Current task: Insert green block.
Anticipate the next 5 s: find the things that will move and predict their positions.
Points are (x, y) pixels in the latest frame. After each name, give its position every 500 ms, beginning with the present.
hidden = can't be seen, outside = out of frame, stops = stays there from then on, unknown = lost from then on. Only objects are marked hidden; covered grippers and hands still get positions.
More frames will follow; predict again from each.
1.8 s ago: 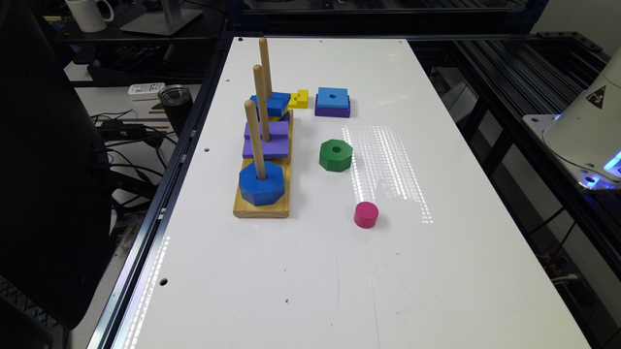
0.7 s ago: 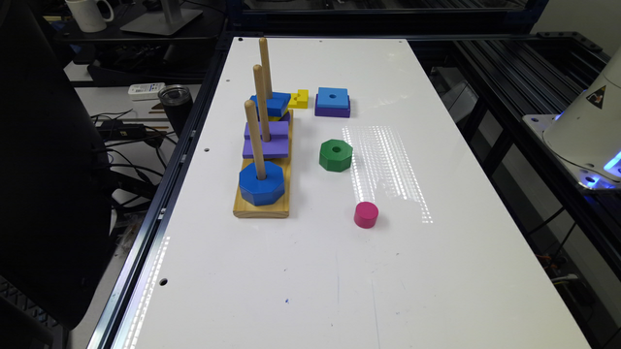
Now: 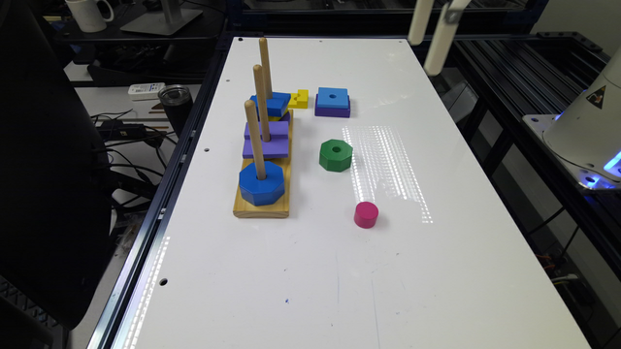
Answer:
gripper: (417, 44) (366, 88) (340, 110) (337, 113) (338, 113) (336, 122) (334, 138) (331, 153) stops

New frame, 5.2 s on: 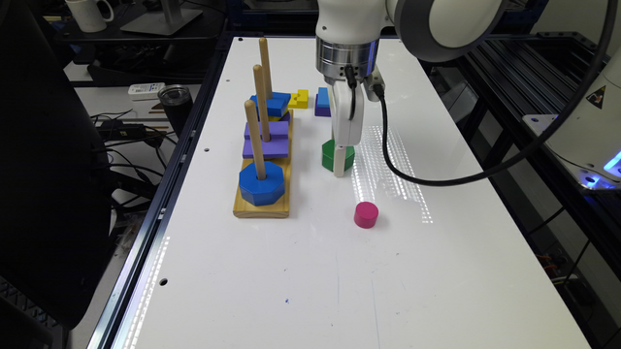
green octagonal block: (338, 155) (338, 155) (337, 154) (337, 146) (338, 128) (343, 100) (349, 68) (352, 45) (352, 35) stops
gripper: (331, 153) (331, 153) (331, 152) (329, 145) (331, 124) (336, 95) (343, 63) (345, 39) (345, 30) stops

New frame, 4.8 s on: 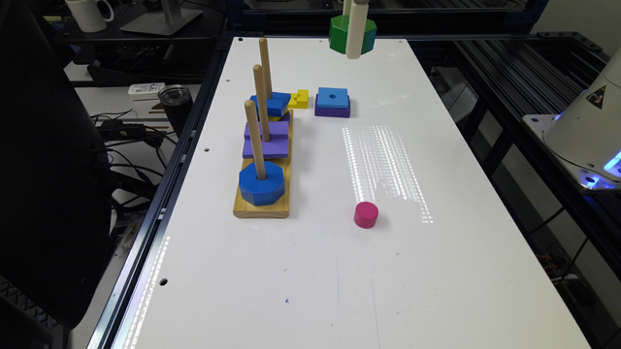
green octagonal block: (352, 35) (353, 36) (351, 38) (334, 48) (315, 58) (292, 70) (274, 79) (269, 83) stops
gripper: (345, 31) (346, 31) (344, 33) (330, 43) (307, 55) (285, 66) (269, 75) (264, 78) stops

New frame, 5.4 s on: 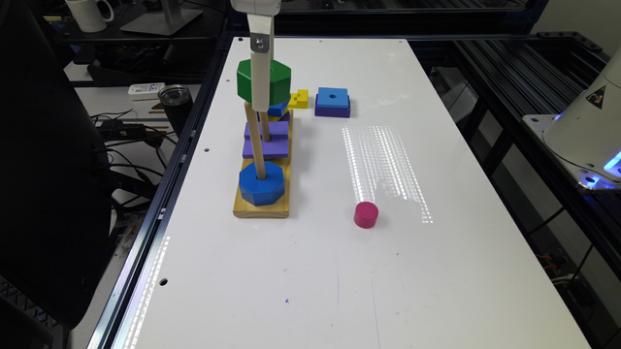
green octagonal block: (264, 82) (258, 84) (257, 87) (256, 90) (255, 92) (254, 91) (253, 94) (252, 97) (251, 101) (251, 101) (256, 134)
gripper: (259, 78) (254, 79) (252, 88) (252, 88) (250, 86) (250, 85) (249, 92) (249, 92) (248, 96) stops

